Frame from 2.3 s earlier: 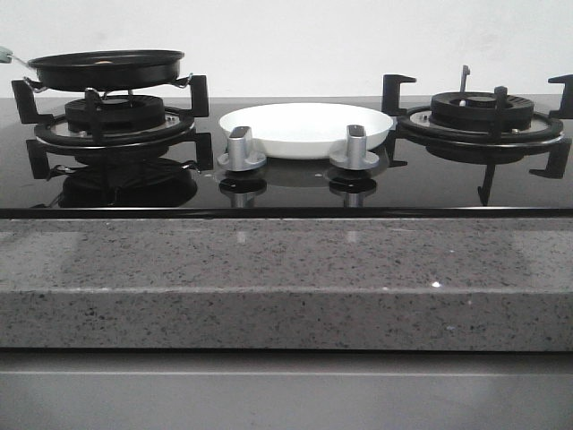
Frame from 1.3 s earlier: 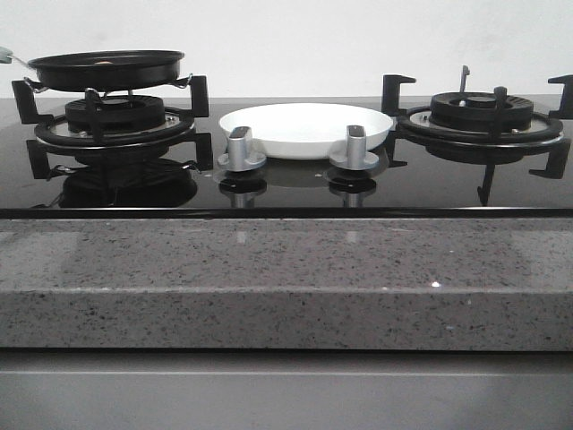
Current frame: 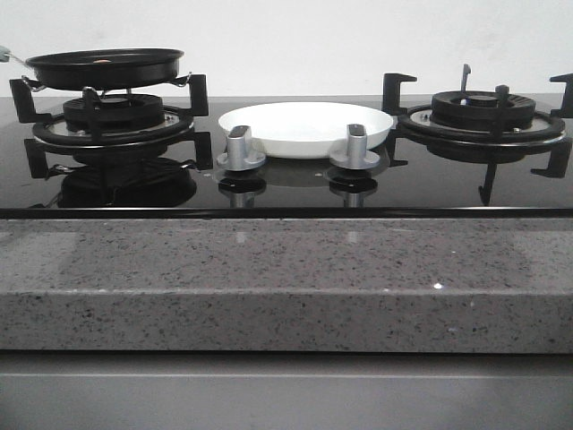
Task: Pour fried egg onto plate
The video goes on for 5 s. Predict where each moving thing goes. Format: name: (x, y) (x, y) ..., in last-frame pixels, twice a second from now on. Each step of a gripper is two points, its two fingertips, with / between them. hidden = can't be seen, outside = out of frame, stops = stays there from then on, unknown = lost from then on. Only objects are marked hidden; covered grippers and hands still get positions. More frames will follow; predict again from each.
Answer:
white plate: (306, 129) (306, 129) (306, 129) (306, 129) (306, 129) (306, 129) (305, 130) (305, 119) (307, 60) (299, 79) (291, 97)
right gripper: outside outside outside outside (379, 29)/(438, 21) (371, 74)/(413, 67) (365, 122)/(386, 116) (370, 111)/(382, 104) (374, 49)/(385, 42) (375, 65)/(387, 58) (375, 82)/(389, 75)

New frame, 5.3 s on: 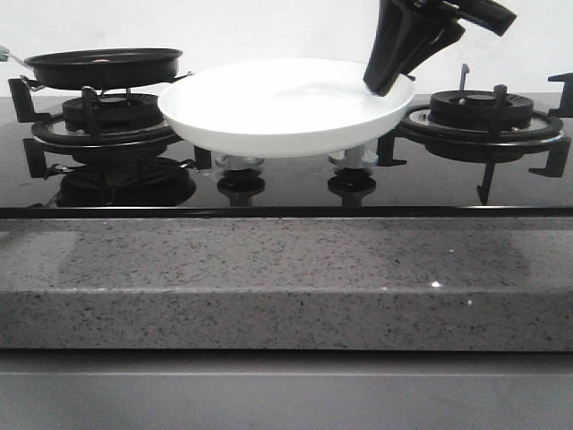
black frying pan: (104, 70) (104, 69) (103, 69) (103, 67) (124, 27) (185, 8) (230, 23) (243, 37) (229, 29) (224, 5) (167, 9)
fried egg: (104, 65) (103, 65) (103, 65) (102, 64) hidden (221, 16) (232, 27) (240, 41) (239, 55) (296, 112) (295, 113)

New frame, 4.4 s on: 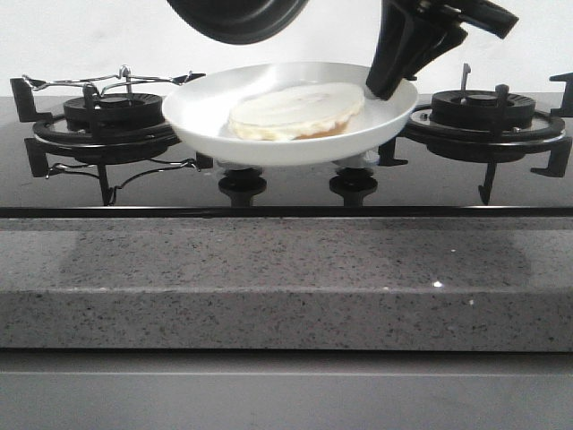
white plate: (290, 114) (290, 115) (290, 116) (290, 116) (290, 116) (290, 116) (290, 116) (290, 116) (290, 116) (288, 107) (280, 76)
black frying pan: (236, 4) (180, 8) (124, 11) (99, 36) (106, 63) (104, 68) stops
fried egg: (296, 112) (295, 113) (294, 113) (293, 114) (293, 114) (293, 114) (293, 114) (293, 114) (293, 114) (290, 104) (280, 75)
left gripper: outside outside outside outside (2, 24)/(0, 46) (6, 35)/(0, 59) (12, 47)/(4, 69) (16, 59)/(11, 76) (26, 49)/(21, 62) outside outside
right gripper: (378, 96)/(392, 89) (378, 96)/(392, 89) (378, 96)/(393, 89) (379, 96)/(393, 89) (379, 96)/(393, 89) (379, 96)/(393, 89) (379, 96)/(393, 89) (379, 96)/(393, 89) (379, 96)/(393, 89) (376, 89)/(390, 82) (365, 71)/(378, 64)

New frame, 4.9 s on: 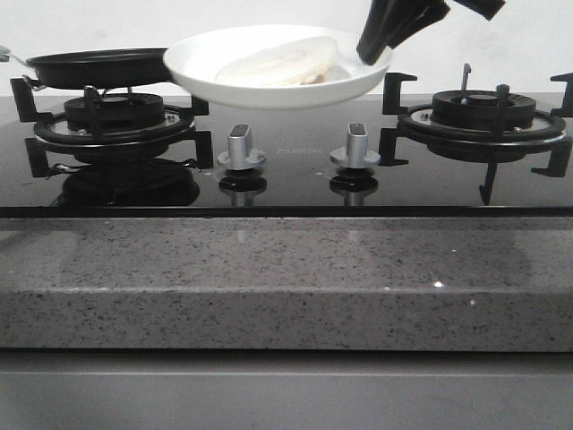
white plate: (278, 66) (290, 112) (296, 126) stops
fried egg: (278, 65) (289, 113) (294, 125) stops
right gripper: (366, 61)/(380, 54) (362, 111)/(374, 104) (368, 100)/(385, 98) (387, 52)/(396, 56) outside outside outside outside outside outside outside

